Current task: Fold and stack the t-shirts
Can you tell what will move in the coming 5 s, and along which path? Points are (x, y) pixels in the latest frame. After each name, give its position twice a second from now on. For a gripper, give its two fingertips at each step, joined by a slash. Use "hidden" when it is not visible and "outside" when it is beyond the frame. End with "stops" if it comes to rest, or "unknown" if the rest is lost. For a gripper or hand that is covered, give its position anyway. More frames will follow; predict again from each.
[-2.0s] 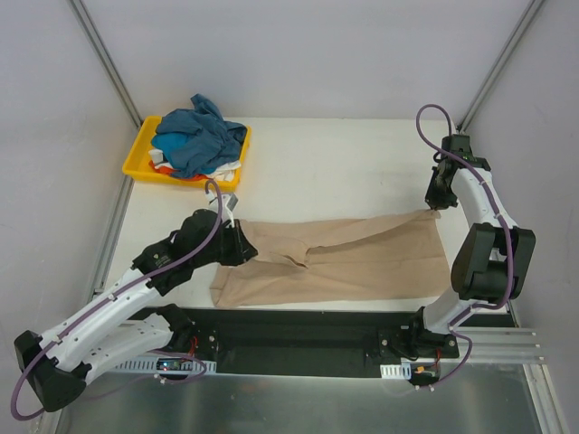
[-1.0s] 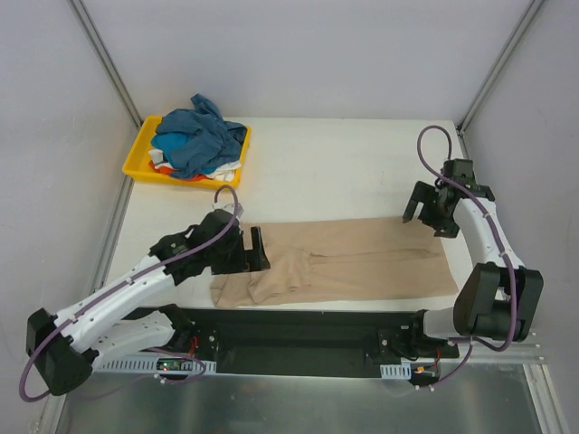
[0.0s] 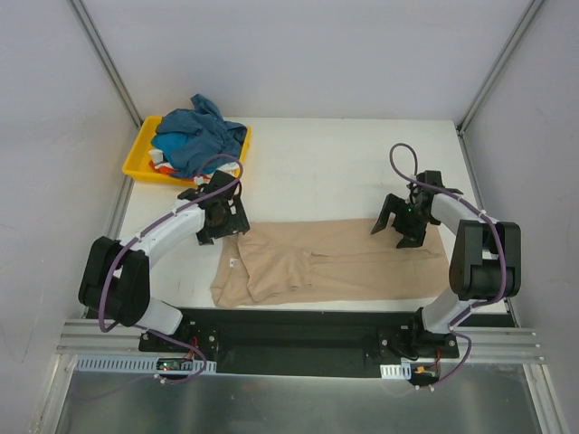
beige t-shirt: (331, 261) (331, 261) (331, 261) (331, 261) (331, 261) (331, 261) (331, 261) (341, 251) (327, 250) stops
robot's left gripper: (213, 241)/(242, 232) (229, 221)/(242, 217) (238, 219)/(248, 218) (240, 220)/(241, 220) (227, 219)/(229, 218) (223, 212)/(240, 208) (230, 250)/(260, 245) (256, 214)/(284, 207) (287, 171)/(311, 162) (268, 169)/(296, 162) (223, 237)/(254, 230)
robot's right gripper: (373, 232)/(398, 245) (374, 233)/(399, 246) (375, 233)/(400, 246) (375, 233)/(401, 246) (376, 233)/(401, 246) (377, 233)/(402, 246) (377, 234)/(403, 246) (376, 241)/(402, 254) (337, 283)/(366, 286) (325, 230)/(354, 230) (286, 192)/(311, 191)

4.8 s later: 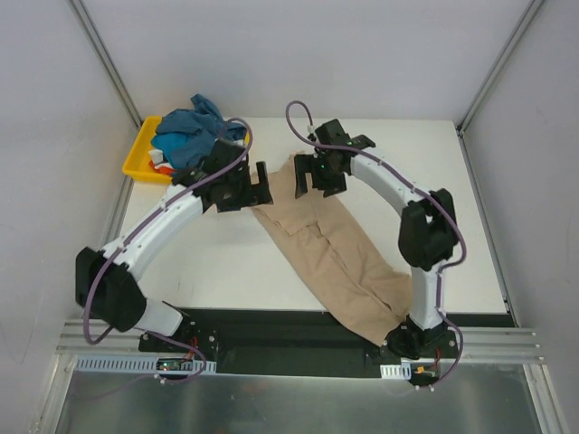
beige t-shirt: (327, 250) (332, 244) (363, 228) (369, 225) (373, 221) (360, 217) (353, 215) (352, 215) (352, 215) (350, 219) (352, 212)
robot's left gripper: (240, 206)/(271, 201) (223, 242)/(253, 234) (230, 233)/(260, 225) (234, 228)/(264, 221) (232, 235)/(262, 228) (232, 240)/(261, 233) (237, 245)/(266, 239) (283, 279)/(304, 278) (302, 291)/(305, 291) (303, 292)/(303, 292) (305, 286)/(306, 286)
robot's right gripper: (297, 197)/(324, 196) (292, 188)/(317, 192) (352, 154)/(370, 171) (374, 161)/(400, 172) (372, 269)/(403, 273) (346, 269)/(376, 271) (331, 257)/(362, 260) (374, 292)/(403, 307) (380, 301)/(393, 309) (381, 306)/(381, 306) (379, 301)/(379, 301)

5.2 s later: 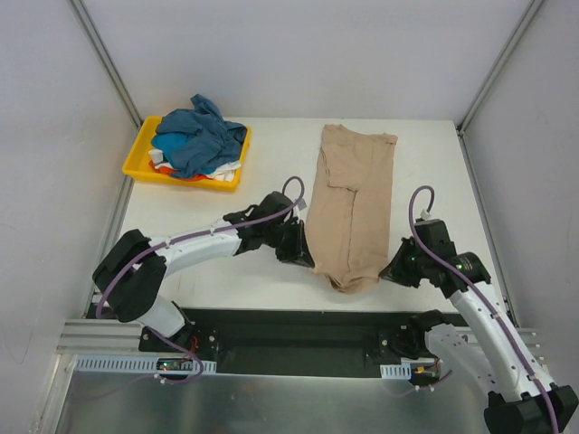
beige t-shirt: (353, 207) (353, 191) (353, 187) (352, 186) (352, 185) (352, 185) (352, 185) (352, 186) (352, 189) (339, 215) (327, 232)
robot's left gripper: (313, 263)/(314, 263) (322, 207)/(323, 207) (323, 187)/(324, 187) (322, 184)/(324, 184) (304, 183)/(328, 178) (285, 222)/(310, 216) (297, 231)/(311, 227) (309, 231)/(310, 230) (309, 232)/(310, 232) (283, 259)/(284, 259) (276, 250)/(276, 250)
robot's right gripper: (382, 276)/(382, 276) (387, 222)/(387, 222) (389, 201)/(389, 202) (387, 196)/(388, 196) (376, 185)/(400, 200) (378, 229)/(402, 246) (378, 235)/(394, 249) (381, 239)/(391, 249) (383, 246)/(384, 246) (369, 282)/(369, 282) (370, 268)/(370, 268)

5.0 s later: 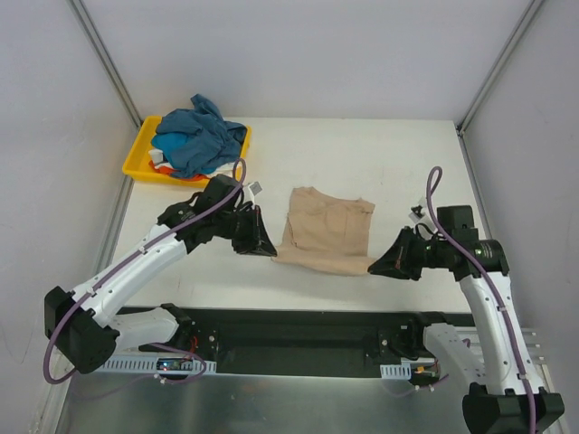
beige t-shirt: (327, 232) (327, 230) (328, 224) (331, 216) (331, 216) (332, 216) (337, 216) (337, 218) (337, 218) (335, 219) (361, 235)
robot's left gripper: (276, 252)/(276, 252) (282, 212)/(283, 212) (290, 186)/(291, 186) (295, 175)/(308, 171) (293, 169)/(319, 162) (311, 182)/(335, 175) (311, 185)/(335, 178) (289, 166)/(317, 161) (234, 212)/(264, 205) (219, 235)/(249, 225) (213, 231)/(243, 220)
robot's right gripper: (370, 270)/(370, 271) (373, 230)/(373, 231) (374, 209)/(374, 210) (375, 190)/(380, 198) (362, 183)/(378, 203) (346, 207)/(363, 227) (356, 206)/(374, 224) (369, 193)/(393, 201) (364, 206)/(387, 209) (363, 218)/(372, 219) (390, 238)/(392, 238)

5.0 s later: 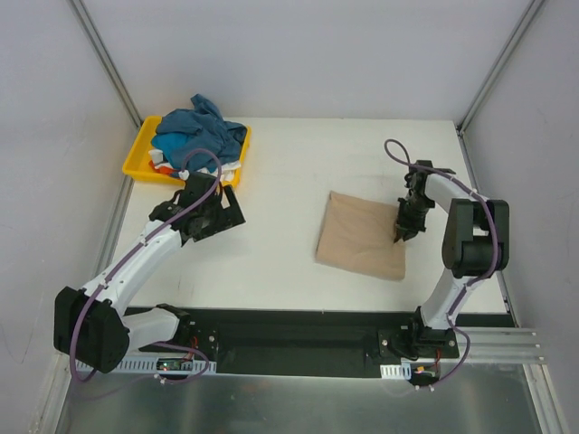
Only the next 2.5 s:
beige t-shirt: (363, 236) (408, 256) (447, 249) stops
robot's left gripper: (212, 231)/(242, 219) (205, 229)/(234, 217) (195, 223)/(224, 209) (197, 219)/(225, 205) (200, 218)/(227, 203) (194, 238)/(222, 221)
robot's right gripper: (398, 242)/(399, 242) (443, 259)/(445, 259) (482, 245)/(484, 245) (465, 243)/(499, 244) (425, 185)/(460, 187) (374, 218)/(403, 218)

